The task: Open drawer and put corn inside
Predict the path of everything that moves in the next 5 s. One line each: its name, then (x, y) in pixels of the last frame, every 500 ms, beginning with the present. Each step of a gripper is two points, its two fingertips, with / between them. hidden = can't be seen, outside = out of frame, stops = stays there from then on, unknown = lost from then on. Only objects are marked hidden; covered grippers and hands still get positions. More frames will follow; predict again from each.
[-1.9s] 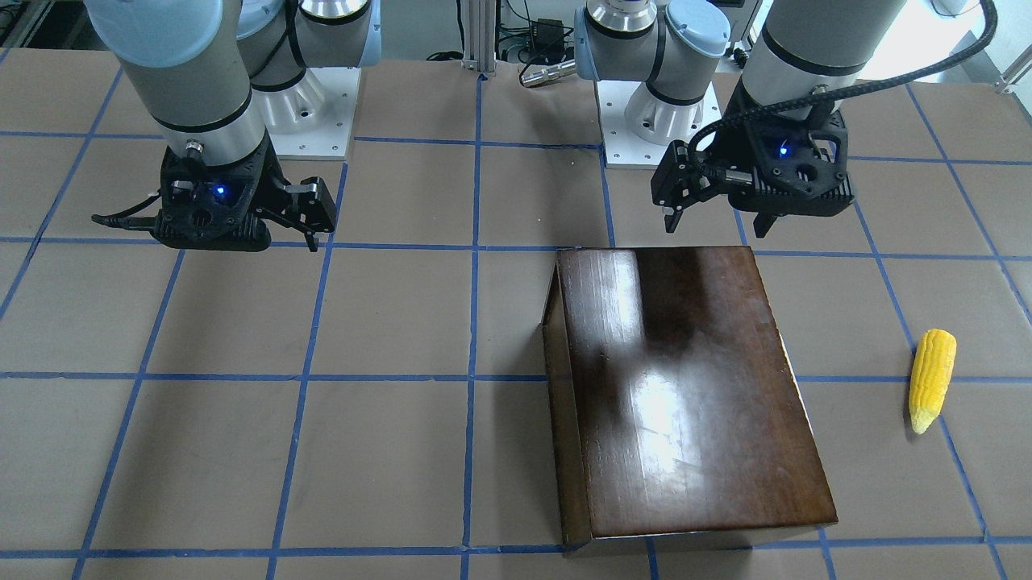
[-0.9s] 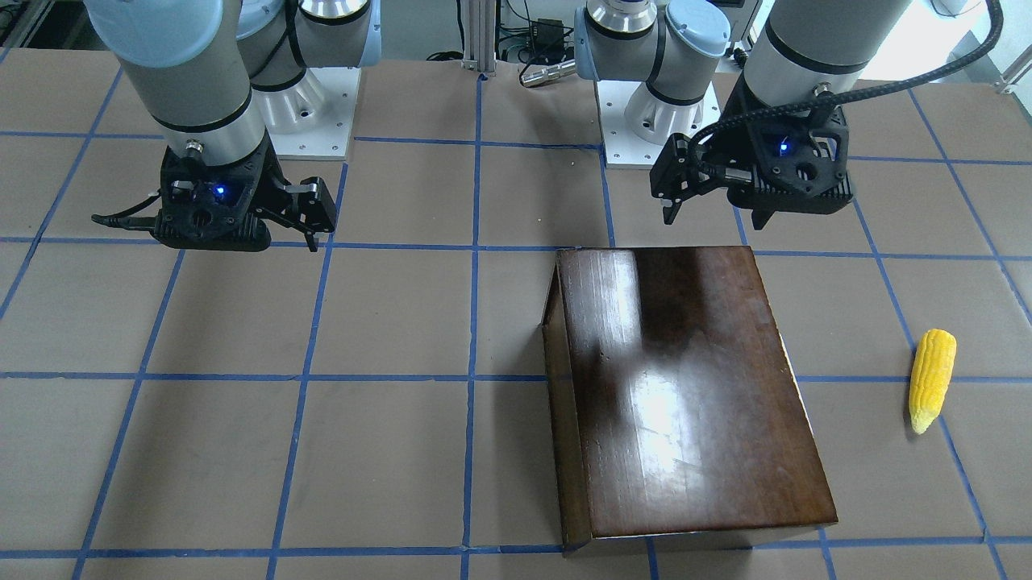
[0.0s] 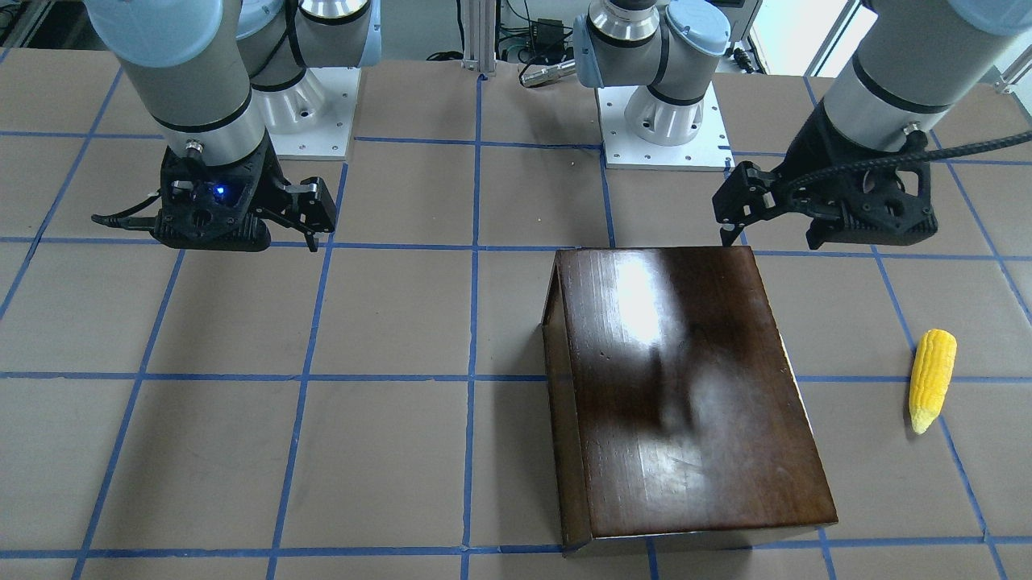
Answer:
robot's left gripper: (801, 243)/(722, 241) (856, 270)/(781, 263) (884, 313)/(819, 307) (888, 343)/(831, 338) (875, 369)/(822, 366) (859, 375)/(808, 373) (851, 379)/(801, 376) (846, 380)/(796, 373) (828, 382)/(781, 374) (825, 384)/(779, 377) (822, 391)/(776, 383)

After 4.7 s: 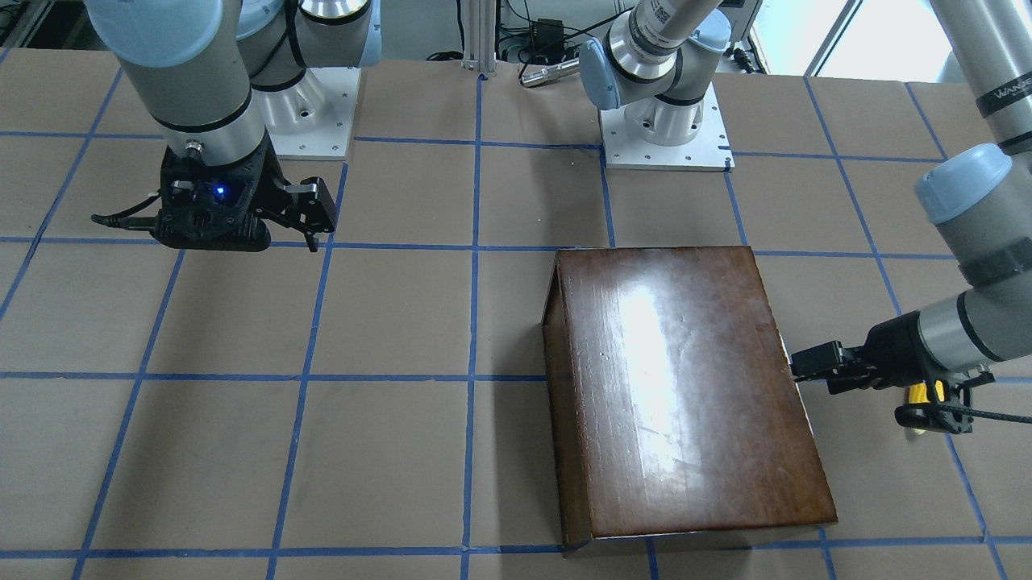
wooden drawer with white handle: hidden hidden hidden hidden (741, 382) (760, 383) (779, 383) (798, 383) (809, 383) (819, 383) (822, 383)
robot's left gripper: (824, 387)/(778, 380) (820, 392)/(774, 385) (822, 393)/(776, 387) (828, 396)/(781, 390) (839, 397)/(790, 392) (854, 394)/(805, 391) (872, 390)/(825, 389) (887, 386)/(841, 387) (904, 379)/(859, 382) stops

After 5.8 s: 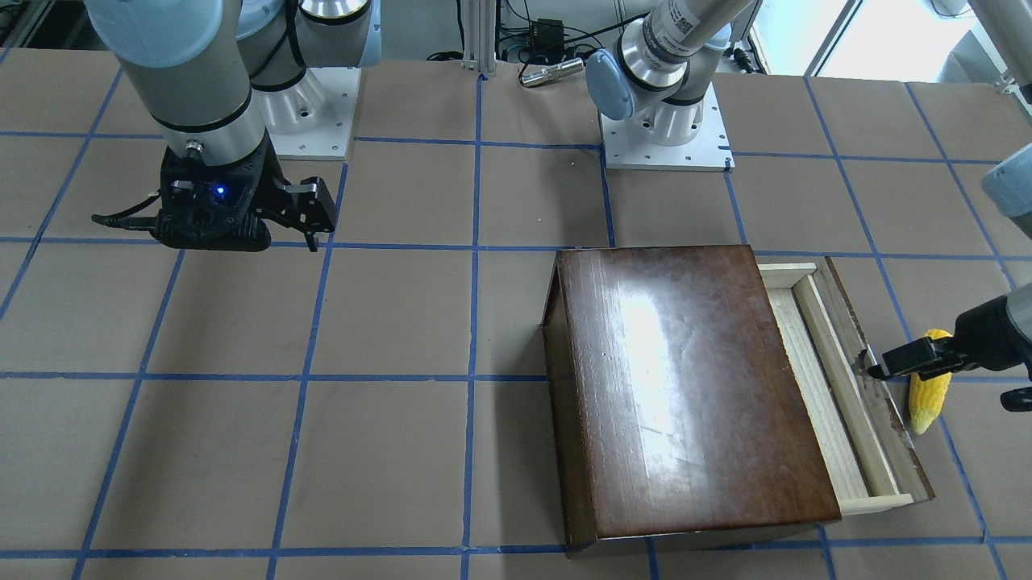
yellow corn cob: (930, 379) (930, 379) (930, 379) (930, 379) (930, 379) (930, 379) (930, 379) (936, 379) (945, 381) (955, 383) (974, 374)
robot's left gripper: (915, 375)/(870, 377) (922, 373)/(876, 375) (956, 357)/(901, 357) (987, 349)/(925, 338) (987, 360)/(930, 342) (970, 375)/(916, 359) (959, 378)/(908, 363) (946, 377)/(914, 368) (942, 377)/(919, 370) (952, 377)/(929, 370) (979, 371)/(961, 367)

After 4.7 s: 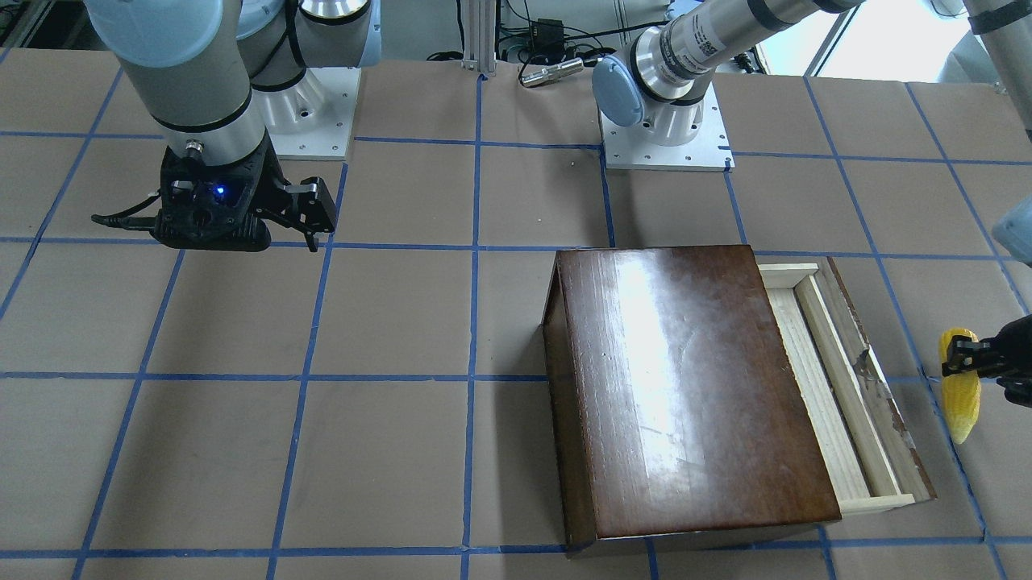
yellow corn cob: (959, 383) (985, 367) (983, 359) (936, 365) (889, 372) (857, 378) (833, 385) (808, 391) stops
robot's left gripper: (961, 376)/(942, 371) (988, 366)/(969, 362) (999, 339)/(978, 336) (950, 341)/(929, 342) (880, 356)/(861, 359) (852, 361)/(835, 364) (862, 360)/(822, 366) (884, 346)/(819, 355) (858, 308)/(786, 317) (760, 245)/(681, 243) (737, 203)/(658, 198)

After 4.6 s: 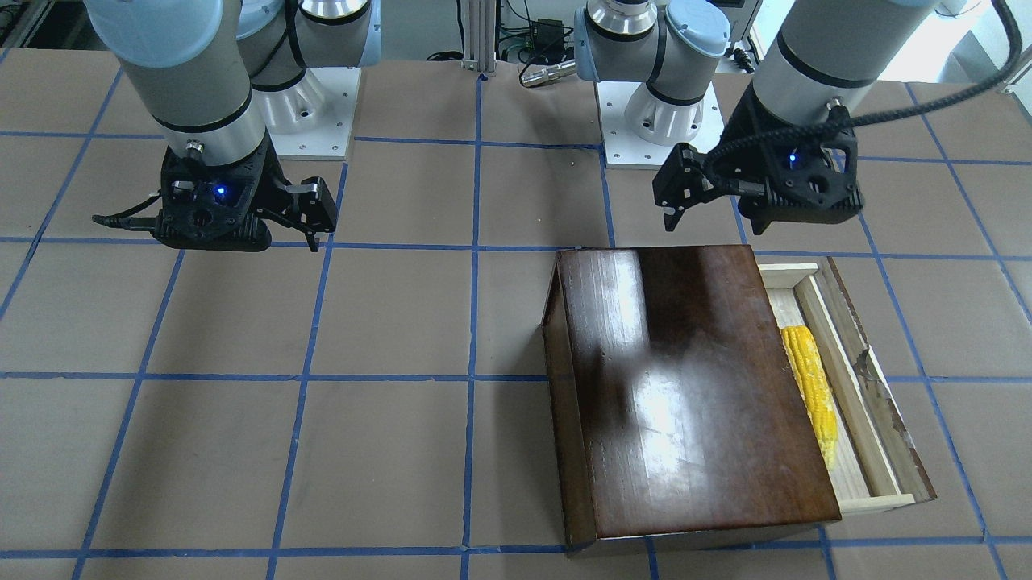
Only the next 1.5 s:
robot's left gripper: (750, 232)/(671, 229) (737, 202)/(659, 197) (749, 221)/(669, 217) (757, 217)/(676, 214)

